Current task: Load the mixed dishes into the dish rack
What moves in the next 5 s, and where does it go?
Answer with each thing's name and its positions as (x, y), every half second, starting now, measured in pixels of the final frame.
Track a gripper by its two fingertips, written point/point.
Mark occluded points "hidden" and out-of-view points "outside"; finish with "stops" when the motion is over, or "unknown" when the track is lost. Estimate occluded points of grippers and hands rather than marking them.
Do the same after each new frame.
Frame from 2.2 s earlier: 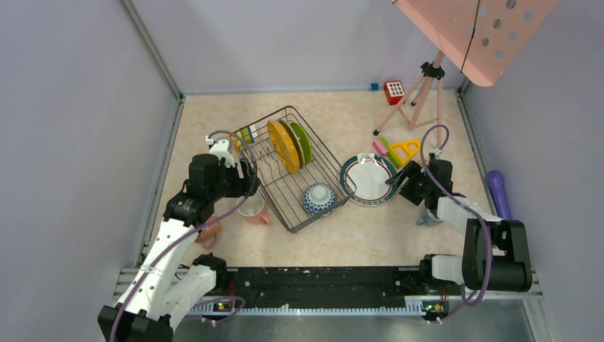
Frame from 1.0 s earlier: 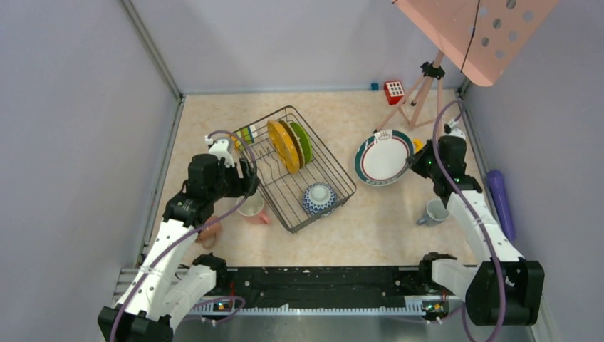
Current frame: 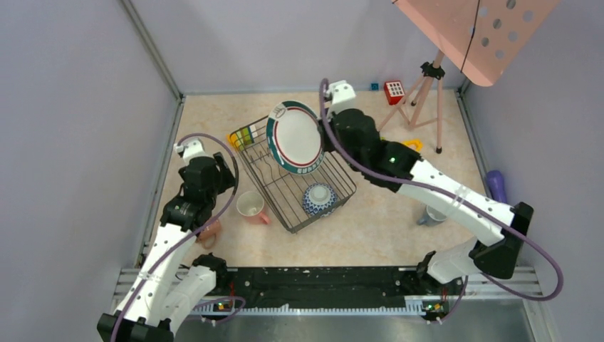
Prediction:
white plate with green rim: (295, 137) hidden (268, 135) (268, 137) (271, 146) (273, 150) stops
robot's left gripper: (208, 181)/(228, 172) (204, 182)/(224, 173) (199, 183)/(220, 173) (199, 184)/(220, 174) (199, 184)/(220, 174) (207, 183)/(228, 174) (221, 182)/(242, 177) (233, 182)/(252, 180) (237, 184)/(256, 182) (241, 190)/(259, 188) (237, 199)/(252, 196)
robot's right gripper: (320, 126)/(321, 125) (287, 123)/(288, 122) (275, 129)/(276, 129) (276, 124)/(276, 124) (276, 140)/(276, 140) (266, 153)/(284, 142) (298, 163)/(321, 156) (344, 195)/(364, 199) (354, 185)/(357, 187) (360, 176)/(363, 177) (356, 162)/(373, 166)

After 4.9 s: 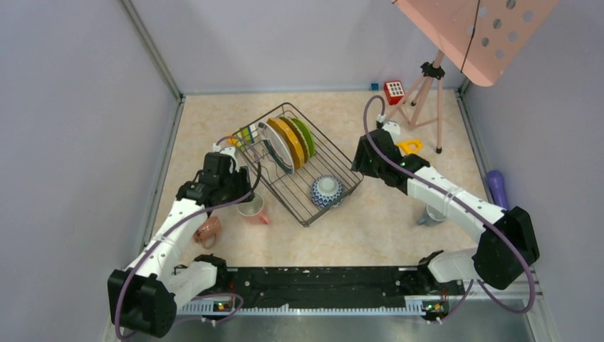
grey-blue mug: (434, 213) (434, 213) (434, 213) (432, 213) (418, 200) (380, 181) (363, 174) (357, 169) (353, 163) (343, 160) (319, 162)
robot's left gripper: (238, 197)/(253, 195) (235, 200)/(247, 198) (231, 198)/(248, 194) (225, 193)/(244, 189) (233, 190)/(252, 188) (279, 183)/(285, 179) (321, 188)/(324, 186) (337, 189)/(342, 186) (353, 187)/(358, 184) (347, 180)/(349, 180) (308, 179)/(310, 181)
robot's right gripper: (355, 162)/(371, 166) (382, 157)/(410, 169) (419, 188)/(440, 203) (421, 201)/(431, 208) (414, 191)/(414, 191) (380, 173)/(381, 174) (365, 169)/(365, 170) (362, 162)/(362, 163) (357, 163)/(357, 163) (358, 161)/(360, 163) (363, 162)/(376, 164)

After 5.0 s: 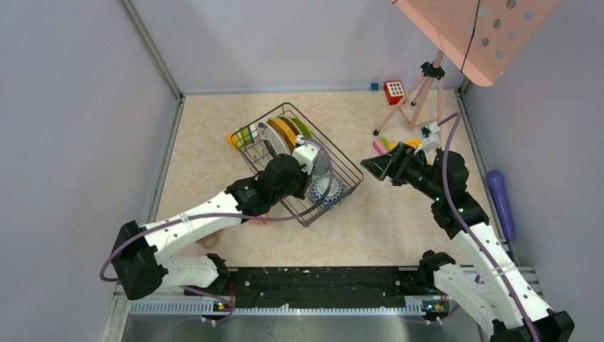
small terracotta-pink mug: (207, 231) (207, 231) hidden hidden hidden hidden (207, 231) (207, 231) (213, 227) (225, 223) (224, 214)
robot's left gripper: (309, 178)/(311, 180) (309, 177)/(311, 179) (310, 173)/(312, 175) (307, 171)/(315, 177) (304, 169)/(316, 176) (237, 177)/(256, 173) (197, 210)/(213, 194) (182, 232)/(195, 207) (195, 231)/(205, 209) (216, 209)/(216, 209) (219, 207)/(219, 207)

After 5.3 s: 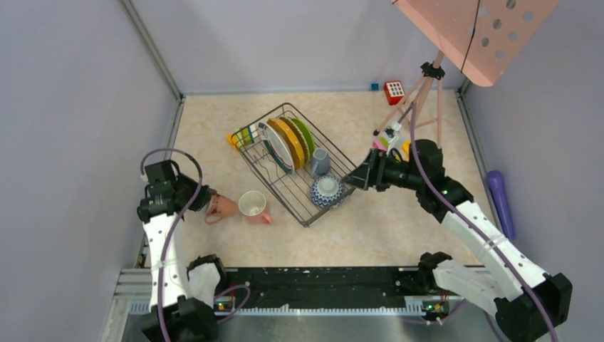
small terracotta-pink mug: (221, 208) (248, 183) (264, 172) (274, 171) (285, 174) (291, 178) (294, 186) (300, 199) (304, 203) stops
robot's left gripper: (214, 192)/(214, 192) (229, 165)/(230, 165) (261, 157)/(261, 156) (271, 157)/(271, 157) (268, 169)/(268, 150) (235, 172)/(247, 159) (229, 194)/(244, 183) (236, 198)/(250, 190) stops
robot's right gripper: (342, 179)/(354, 179) (307, 188)/(317, 173) (285, 191)/(297, 170) (277, 183)/(288, 167) (285, 184)/(294, 174) (289, 178)/(302, 171) (291, 188)/(305, 182) (297, 205)/(311, 197) (299, 207)/(312, 198) (297, 212)/(314, 198) (298, 214)/(316, 193)

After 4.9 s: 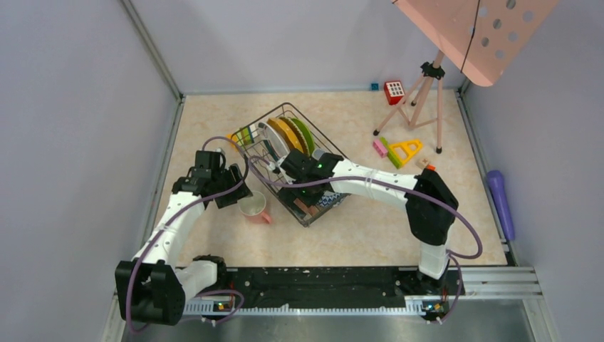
large pink mug with white interior: (254, 206) (254, 206) (254, 206) (255, 205) (256, 201) (255, 193) (264, 176) (290, 154) (292, 153) (295, 159) (296, 164)
robot's left gripper: (237, 201)/(251, 194) (237, 201)/(251, 194) (237, 201)/(251, 194) (237, 201)/(251, 194) (242, 202)/(246, 200) (234, 196)/(234, 196) (253, 184)/(253, 184) (275, 157)/(275, 157) (279, 160)/(279, 160) (284, 166)/(284, 166) (273, 170)/(276, 157)
robot's right gripper: (299, 215)/(316, 194) (294, 204)/(310, 187) (293, 198)/(299, 189) (296, 204)/(299, 193) (296, 213)/(303, 187) (293, 190)/(307, 166) (294, 186)/(310, 166) (307, 186)/(320, 151) (301, 179)/(312, 143) (296, 174)/(301, 150) (300, 178)/(308, 155)

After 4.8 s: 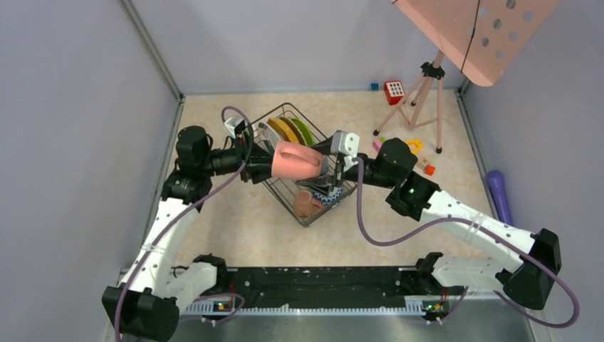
large pink mug with white interior: (297, 162) (290, 165) (279, 167) (282, 174) (285, 181) stops
robot's left gripper: (284, 169)/(284, 161) (248, 172)/(256, 157) (218, 181)/(232, 168) (204, 186)/(221, 173) (205, 186)/(221, 174) (206, 186)/(222, 173) (206, 186)/(223, 173) (207, 186)/(223, 173) (207, 186)/(223, 173) (208, 189)/(226, 176) (209, 189)/(227, 178)
robot's right gripper: (297, 176)/(303, 150) (294, 171)/(306, 154) (279, 179)/(296, 167) (282, 186)/(299, 174) (280, 190)/(297, 178) (278, 188)/(296, 176) (281, 189)/(298, 177) (283, 193)/(299, 180) (278, 192)/(300, 175) (296, 177)/(323, 161) (384, 163)/(414, 164)

